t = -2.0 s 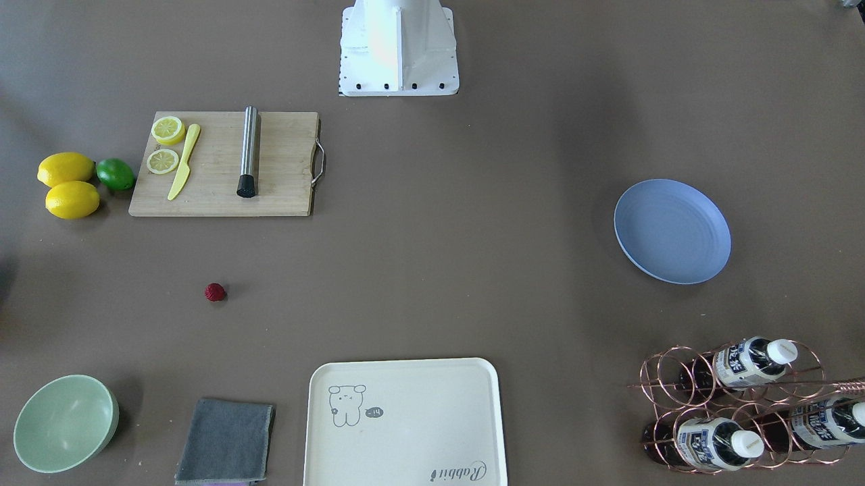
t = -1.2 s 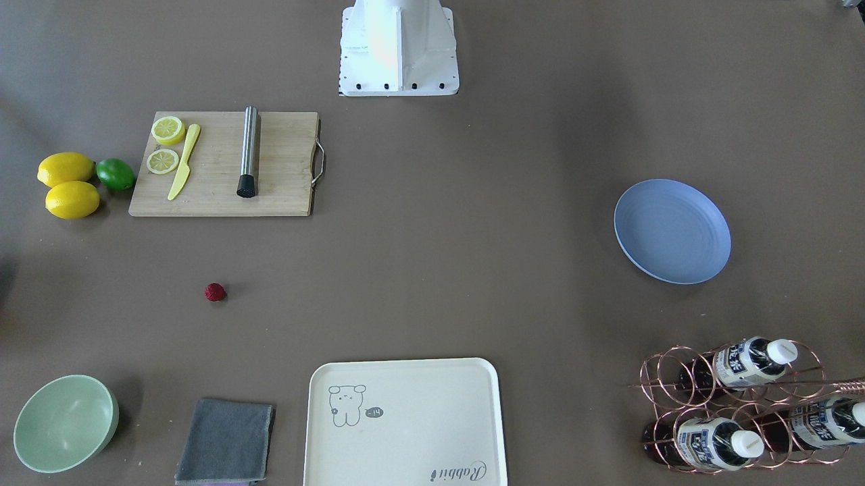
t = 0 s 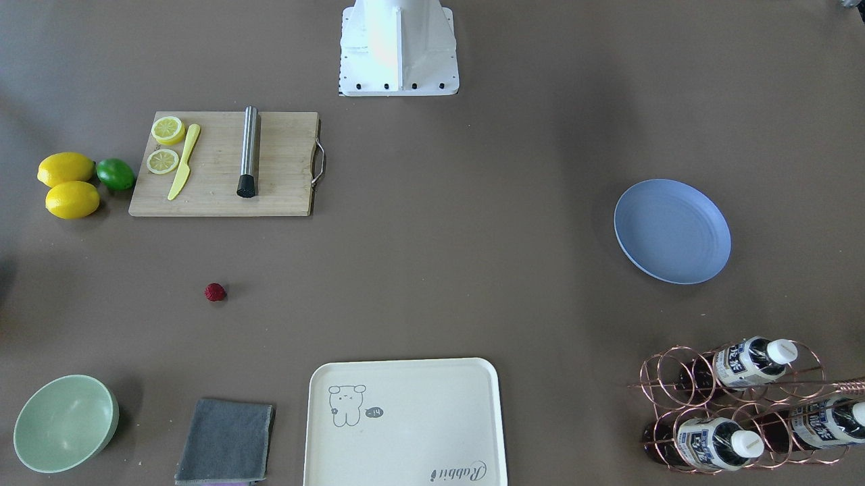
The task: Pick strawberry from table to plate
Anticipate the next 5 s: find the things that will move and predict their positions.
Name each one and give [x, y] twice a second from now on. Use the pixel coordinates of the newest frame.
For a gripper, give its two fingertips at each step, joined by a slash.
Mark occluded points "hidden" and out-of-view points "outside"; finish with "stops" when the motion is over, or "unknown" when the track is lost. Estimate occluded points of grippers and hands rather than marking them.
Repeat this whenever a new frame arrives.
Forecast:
robot's left gripper: outside outside outside outside outside outside/[861, 173] [848, 208]/[799, 197] [804, 226]/[761, 215] [753, 236]/[713, 227] [738, 240]/[700, 231] [715, 238]/[709, 236]
robot's right gripper: outside outside outside outside outside outside outside outside outside [4, 213]/outside [5, 213]/outside

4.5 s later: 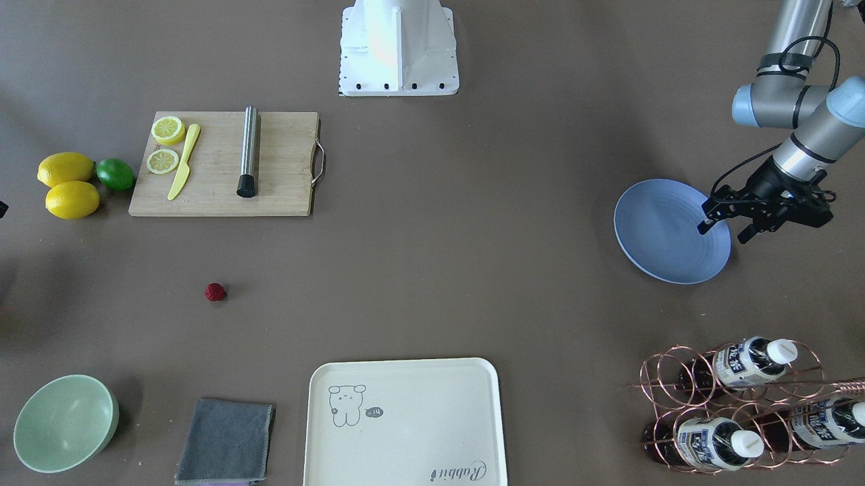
blue plate: [672, 231] [670, 225] [668, 219] [640, 215] [536, 211] [450, 206] [411, 201] [387, 200] stops
robot's left gripper: [738, 240]/[700, 231] [717, 239]/[709, 237] [716, 225]/[714, 225] [703, 223]/[701, 222] [595, 212]/[593, 211] [485, 204]/[482, 203] [441, 196]/[439, 196] [442, 198]/[440, 197] [447, 200]/[443, 200] [470, 200]/[435, 196] [476, 200]/[436, 195]
robot's right gripper: [4, 213]/outside [5, 213]/outside [8, 213]/outside [40, 221]/outside [91, 237]/[35, 243] [147, 258]/[93, 259] [168, 275]/[116, 275] [185, 272]/[134, 271] [200, 268]/[149, 268] [219, 280]/[168, 280] [231, 291]/[181, 290]

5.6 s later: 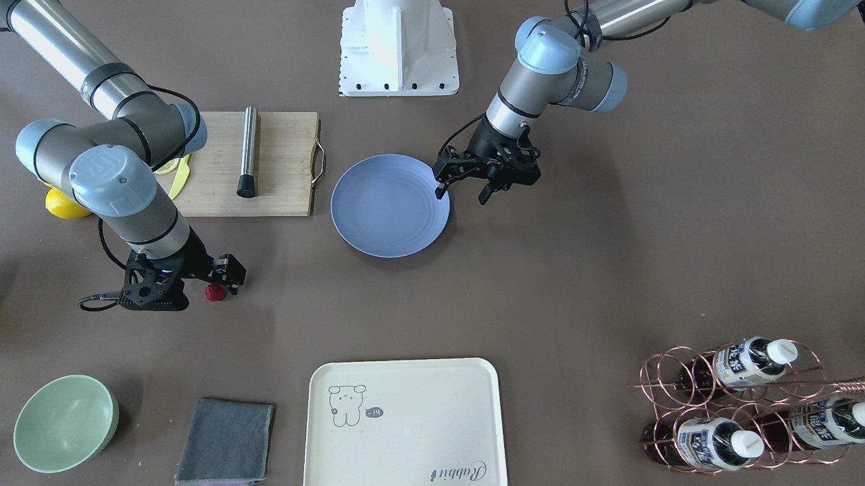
red strawberry: [215, 292] [222, 295] [229, 297] [280, 270] [351, 229] [364, 219] [376, 211] [387, 203] stops
robot's left gripper: [478, 203]/[438, 197] [480, 204]/[439, 198] [491, 210]/[449, 204] [565, 234]/[518, 222] [657, 249]/[602, 234] [726, 247]/[672, 233] [762, 239]/[707, 227] [767, 237]/[712, 225] [788, 234]/[732, 221] outside/[856, 200] outside
robot's right gripper: [234, 291]/[185, 290] [227, 294]/[200, 293] [233, 302]/[215, 302] [286, 271]/[268, 272] [358, 232]/[341, 234] [395, 202]/[379, 204] [396, 202]/[381, 204] [395, 205]/[378, 207] [407, 198]/[361, 203] [307, 210]/[253, 216] [73, 228]/[8, 239]

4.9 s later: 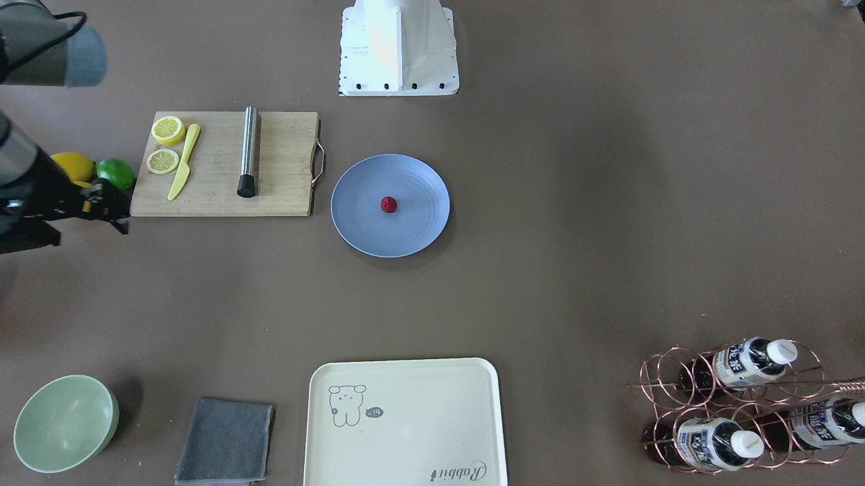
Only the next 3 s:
robot's right gripper: [127, 229]/[64, 239] outside outside outside stops

